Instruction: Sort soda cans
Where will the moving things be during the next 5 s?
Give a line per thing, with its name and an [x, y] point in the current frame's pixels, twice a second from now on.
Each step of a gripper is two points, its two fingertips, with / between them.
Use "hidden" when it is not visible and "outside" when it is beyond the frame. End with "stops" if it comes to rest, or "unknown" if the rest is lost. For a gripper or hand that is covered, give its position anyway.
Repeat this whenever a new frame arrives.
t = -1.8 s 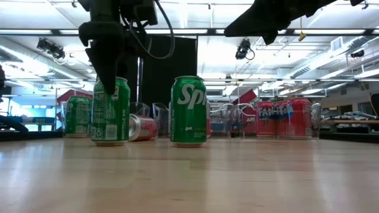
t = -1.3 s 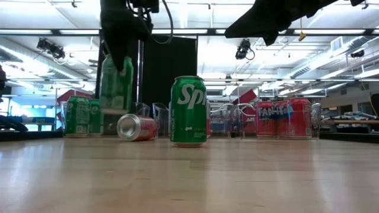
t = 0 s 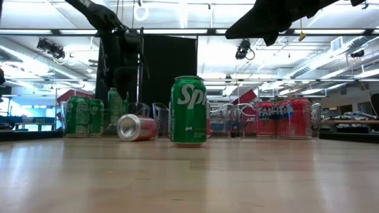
green Sprite can: [118, 106] [116, 117] [114, 118] stops
green Sprite can: [188, 111] [188, 111] [188, 111] [188, 111] [188, 111] [188, 111] [184, 112] [170, 113] [159, 113] stops
robot's left gripper: [116, 98]/[124, 99] [116, 110]/[122, 112] [113, 109]/[120, 114] [110, 107]/[116, 113] [111, 102]/[116, 107] [124, 87]/[129, 90] [148, 65]/[148, 64] [150, 54]/[149, 54] [149, 62]/[147, 59] [154, 71]/[148, 62] [160, 92]/[155, 85]
robot's right gripper: [227, 37]/[227, 37] [227, 37]/[227, 37] [227, 36]/[227, 36] [227, 36]/[227, 36] [226, 34]/[226, 34] [219, 70]/[219, 70] [207, 105]/[207, 105] [186, 124]/[186, 124] [173, 120]/[173, 120] stops

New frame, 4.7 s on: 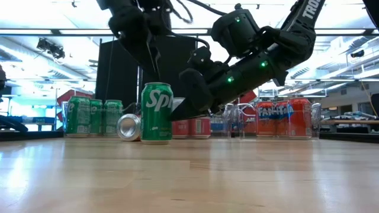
green Sprite can: [157, 113] [157, 113] [158, 109] [150, 93] [131, 82] [110, 84] [105, 110] [101, 115] stops
robot's left gripper: [159, 80]/[152, 72] [160, 96]/[155, 88] [160, 96]/[157, 91] [148, 76]/[148, 71] [134, 60]/[135, 58] [106, 65]/[112, 66] [102, 93]/[109, 94] [97, 96]/[106, 98] [99, 92]/[107, 94] [118, 79]/[121, 74] [125, 89]/[128, 85]

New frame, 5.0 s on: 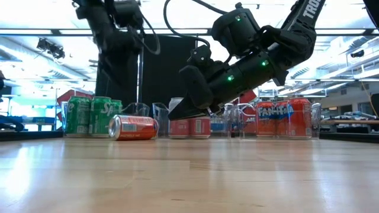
orange Fanta can: [133, 128] [138, 128] [170, 128] [220, 128] [259, 128] [258, 128] [259, 128] [243, 128] [226, 128] stops
robot's left gripper: [125, 89]/[128, 85] [129, 114]/[130, 115] [137, 120]/[137, 121] [161, 125]/[161, 125] [173, 120]/[173, 120] [175, 119]/[175, 119] [198, 105]/[198, 105] [227, 129]/[227, 129] [223, 130]/[223, 130] [198, 104]/[198, 104] [174, 103]/[174, 103]
robot's right gripper: [170, 118]/[170, 118] [170, 118]/[170, 118] [174, 105]/[174, 105] [228, 107]/[232, 107] [265, 129]/[265, 128] [278, 97]/[278, 96] [302, 116]/[302, 115] [278, 131]/[278, 131] [258, 116]/[258, 116] [245, 97]/[248, 101] [238, 126]/[244, 122]

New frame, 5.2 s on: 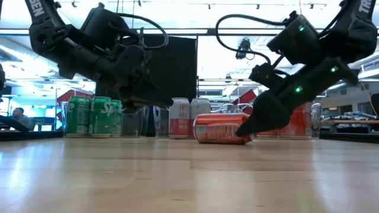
orange Fanta can: [224, 128] [235, 106] [258, 67] [274, 93] [278, 108] [279, 117] stops
robot's left gripper: [173, 103]/[173, 103] [173, 102]/[173, 102] [172, 103]/[172, 103] [172, 104]/[172, 104] [172, 104]/[172, 104] [171, 104]/[171, 104] [171, 104]/[171, 104] [171, 103]/[171, 103] [167, 97]/[167, 97] [171, 79]/[171, 79] [172, 75]/[172, 75]
robot's right gripper: [237, 135]/[244, 130] [243, 114]/[249, 114] [263, 58]/[272, 59] [280, 81]/[286, 79] [282, 97]/[286, 94] [282, 105]/[286, 102] [277, 107]/[282, 102] [271, 93]/[275, 88] [237, 78]/[238, 78] [250, 82]/[250, 82] [274, 81]/[274, 81]

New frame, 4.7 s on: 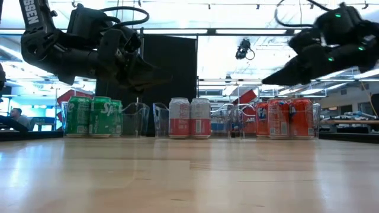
robot's left gripper: [172, 75]/[172, 75] [168, 75]/[168, 75] [134, 65]/[134, 65] [133, 65]/[133, 65] [127, 62]/[127, 62] [117, 54]/[117, 54] [104, 52]/[104, 52] [103, 60]/[103, 59] [102, 59]/[102, 59] [104, 64]/[104, 64] [105, 60]/[105, 59]
robot's right gripper: [261, 82]/[261, 82] [279, 82]/[279, 82] [287, 71]/[287, 71] [287, 73]/[287, 73] [287, 75]/[287, 75] [287, 75]/[287, 75] [287, 75]/[287, 75] [287, 77]/[287, 77] [287, 80]/[287, 80] [288, 66]/[288, 66] [288, 67]/[288, 67]

